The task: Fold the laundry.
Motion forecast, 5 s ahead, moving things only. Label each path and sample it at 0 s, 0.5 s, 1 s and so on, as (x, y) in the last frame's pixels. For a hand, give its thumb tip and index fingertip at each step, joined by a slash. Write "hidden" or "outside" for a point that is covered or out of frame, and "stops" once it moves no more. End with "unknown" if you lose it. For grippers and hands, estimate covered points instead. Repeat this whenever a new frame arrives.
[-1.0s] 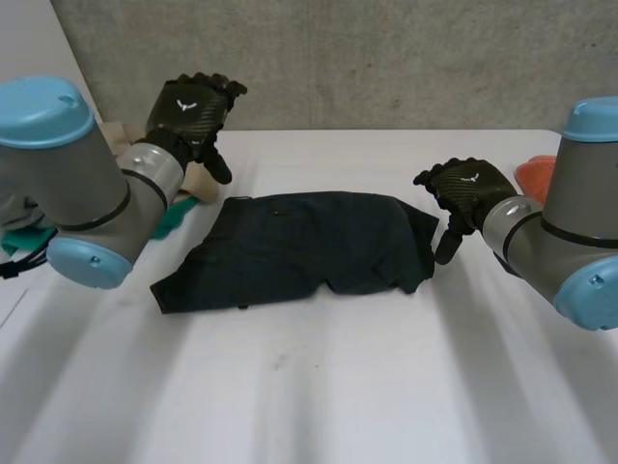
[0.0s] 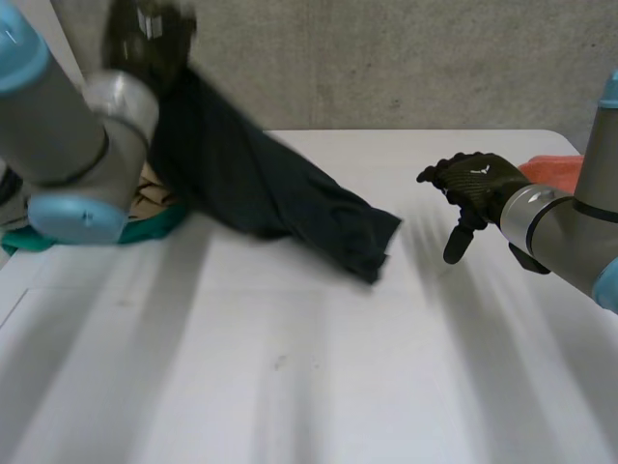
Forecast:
dark shorts: (261, 179) (278, 205) (295, 232) (309, 223) (313, 115) (325, 142) (330, 70) (330, 253) (327, 304) (323, 316) (319, 308)
left robot hand: (183, 66)/(191, 21) (197, 122)/(206, 85) (210, 179)/(220, 149) (220, 224)/(232, 200) outside (186, 27)/(195, 4) outside (210, 365)/(231, 332) (249, 296)/(265, 268) (280, 234)/(294, 207) (239, 272)/(266, 222)
right robot hand: (450, 259)/(419, 179) (424, 240)/(400, 180) (398, 221)/(382, 181) (378, 206)/(367, 182) outside (440, 51)/(428, 21) outside (461, 335)/(442, 305) (461, 343)/(444, 315) (460, 345)/(443, 320) (450, 320)/(432, 294)

